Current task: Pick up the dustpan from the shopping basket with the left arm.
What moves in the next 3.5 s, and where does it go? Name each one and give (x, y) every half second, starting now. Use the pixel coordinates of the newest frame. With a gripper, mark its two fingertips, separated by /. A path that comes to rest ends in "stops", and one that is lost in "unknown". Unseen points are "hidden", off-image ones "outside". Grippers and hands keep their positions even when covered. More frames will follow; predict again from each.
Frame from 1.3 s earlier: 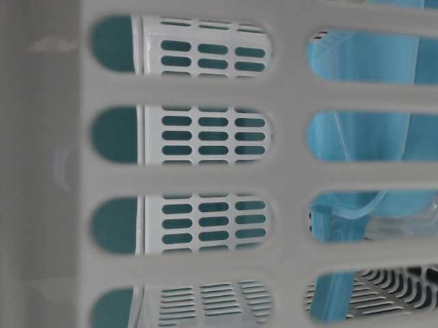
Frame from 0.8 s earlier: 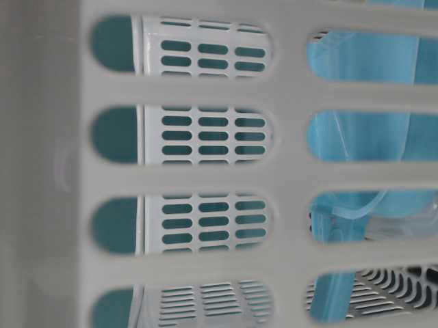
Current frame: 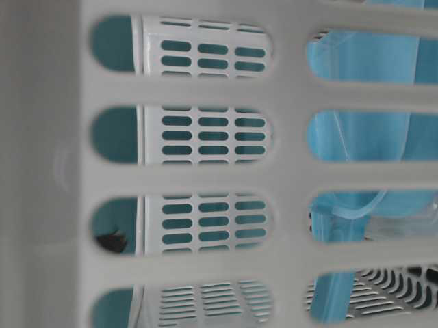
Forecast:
blue plastic dustpan: (374, 126) (374, 126) (374, 126) (375, 127) (252, 139) hidden hidden hidden
black robot gripper: (127, 241)/(118, 272) (259, 233)/(254, 272) (349, 244)/(364, 268) (371, 251)/(384, 264) (242, 239)/(245, 254) outside outside outside

